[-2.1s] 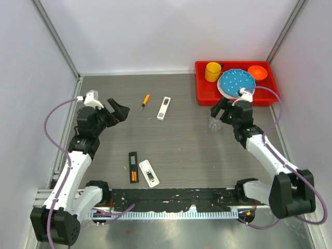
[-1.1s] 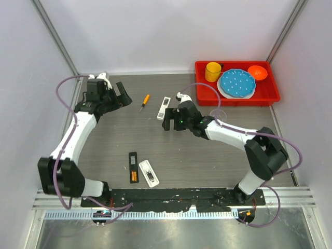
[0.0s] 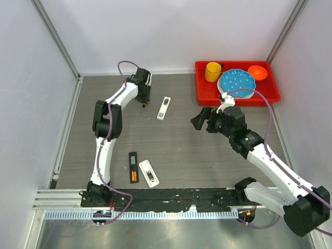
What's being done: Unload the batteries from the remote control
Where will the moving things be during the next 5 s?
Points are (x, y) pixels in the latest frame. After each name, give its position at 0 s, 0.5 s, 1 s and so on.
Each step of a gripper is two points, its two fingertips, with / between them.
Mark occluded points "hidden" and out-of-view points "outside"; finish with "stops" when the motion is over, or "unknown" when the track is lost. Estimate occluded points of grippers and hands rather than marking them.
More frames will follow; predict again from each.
orange-handled screwdriver: (145, 103) (144, 105) (154, 128) (158, 128) (163, 128) (168, 127) (168, 127) (169, 127) (171, 128) (170, 129) (179, 130)
robot's left gripper: (146, 103)/(146, 103) (145, 106)/(146, 106) (155, 127)/(156, 127) (161, 126)/(162, 126) (157, 126)/(164, 130) (165, 130)/(170, 134) (171, 133)/(171, 133) (171, 133)/(171, 134) (172, 136)/(173, 137) (170, 134)/(175, 140) (149, 133)/(164, 135)
robot's right gripper: (192, 121)/(208, 122) (187, 121)/(201, 123) (169, 113)/(175, 114) (160, 119)/(162, 119) (161, 119)/(162, 119) (169, 117)/(170, 117) (168, 118)/(174, 118) (173, 117)/(175, 116) (172, 119)/(172, 119) (171, 120)/(172, 120) (182, 120)/(184, 120)

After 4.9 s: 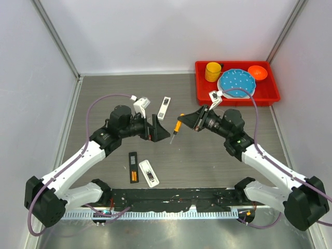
orange-handled screwdriver: (177, 128) (184, 135) (189, 134) (190, 134) (190, 134) (192, 131) (194, 131) (194, 132) (192, 132) (192, 129) (190, 130)
slim white remote control: (164, 108) (164, 108) hidden (163, 107) (163, 113) (175, 146) (175, 154) stops
small dark battery: (165, 102) (165, 102) hidden hidden hidden hidden hidden (181, 148) stops
small dark battery: (167, 102) (167, 102) hidden hidden hidden hidden hidden (182, 149) stops
robot's left gripper: (158, 130)/(170, 134) (136, 136)/(153, 138) (153, 117)/(169, 121) (159, 114)/(163, 115) (158, 120)/(163, 121) (167, 151)/(172, 154) (165, 158)/(173, 163) (160, 156)/(171, 164) (158, 155)/(170, 163) (164, 152)/(175, 160) (162, 156)/(171, 163)
robot's right gripper: (179, 118)/(180, 118) (185, 124)/(187, 124) (191, 123)/(193, 123) (192, 123)/(195, 123) (192, 124)/(194, 124) (194, 120)/(196, 120) (197, 120)/(199, 121) (196, 121)/(199, 121) (194, 121)/(196, 121) (194, 118)/(196, 118) (192, 120)/(193, 120)

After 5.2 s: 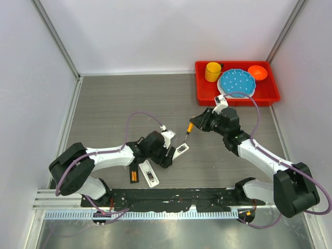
orange-handled screwdriver: (189, 130) (189, 130) (192, 132) (195, 132) (197, 131) (197, 132) (196, 134) (196, 133) (199, 136) stops
slim white remote control: (175, 154) (175, 154) (178, 152) (182, 151) (186, 152) stops
small dark battery: (181, 148) (181, 148) (183, 146) (187, 146) (191, 147) stops
small dark battery: (182, 150) (182, 150) (184, 148) (188, 147) (192, 149) stops
robot's left gripper: (163, 157)/(172, 164) (163, 157)/(172, 164) (167, 158)/(172, 161) (175, 157)/(179, 161) (173, 156)/(182, 166) (169, 155)/(180, 165) (170, 157)/(180, 168) (172, 159)/(180, 169) (171, 157)/(180, 168) (173, 155)/(180, 164) (175, 156)/(179, 162)
robot's right gripper: (192, 120)/(193, 120) (192, 121)/(194, 121) (195, 122)/(197, 123) (201, 120)/(203, 120) (202, 121)/(204, 121) (202, 122)/(204, 122) (199, 124)/(201, 124) (199, 122)/(201, 123) (203, 126)/(205, 127) (203, 126)/(205, 126) (204, 124)/(206, 124)

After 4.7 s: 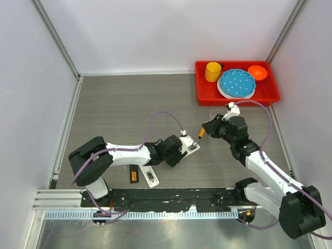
orange-handled screwdriver: (201, 135) (201, 134) (202, 133) (201, 134) (201, 134) (201, 134) (200, 134) (199, 134) (194, 135) (194, 138) (198, 137)
small dark battery: (192, 148) (192, 148) (192, 148) (192, 148) (192, 148) (192, 148) (192, 148) (192, 148) (192, 148) (193, 133) (196, 122)
robot's right gripper: (204, 125)/(206, 125) (205, 124)/(207, 124) (205, 123)/(207, 124) (205, 124)/(207, 124) (204, 125)/(206, 125) (204, 125)/(206, 125) (202, 125)/(204, 125) (200, 125)/(202, 125) (194, 126)/(196, 126) (193, 132)/(195, 131) (200, 127)/(202, 127)

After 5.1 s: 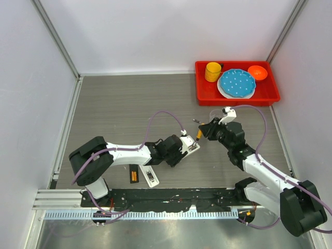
small dark battery: (193, 149) (193, 149) (193, 149) (193, 149) (193, 148) (193, 148) (193, 148) (193, 148) (193, 148) (193, 147) (186, 137)
robot's right gripper: (200, 127)/(203, 127) (203, 124)/(205, 124) (203, 124)/(205, 124) (204, 124)/(207, 124) (203, 125)/(206, 125) (202, 125)/(205, 125) (201, 125)/(203, 126) (195, 126)/(197, 126) (195, 128)/(197, 128) stops

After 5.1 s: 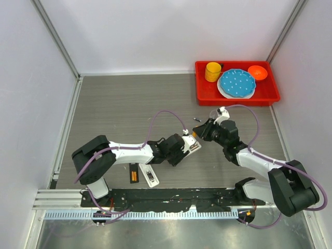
orange-handled screwdriver: (193, 136) (195, 134) (198, 133) (206, 131) (211, 133) (213, 135) (210, 139) (208, 142) (207, 143) (206, 143) (205, 145)
slim white remote control: (188, 152) (188, 152) (188, 152) (188, 152) (188, 151) (180, 122) hidden hidden (137, 110) stops
robot's left gripper: (176, 156)/(180, 161) (176, 156)/(180, 161) (176, 156)/(180, 161) (176, 156)/(180, 161) (175, 156)/(179, 161) (177, 127)/(182, 130) (137, 117)/(144, 117) (134, 119)/(140, 119) (133, 119)/(148, 118) (142, 142)/(157, 141) (138, 169)/(154, 168)
robot's right gripper: (194, 129)/(197, 130) (198, 126)/(200, 127) (199, 124)/(201, 125) (208, 123)/(210, 123) (216, 125)/(218, 125) (216, 126)/(219, 126) (212, 132)/(215, 132) (210, 135)/(213, 135) (209, 135)/(212, 135) (209, 135)/(211, 135) (207, 137)/(210, 137)

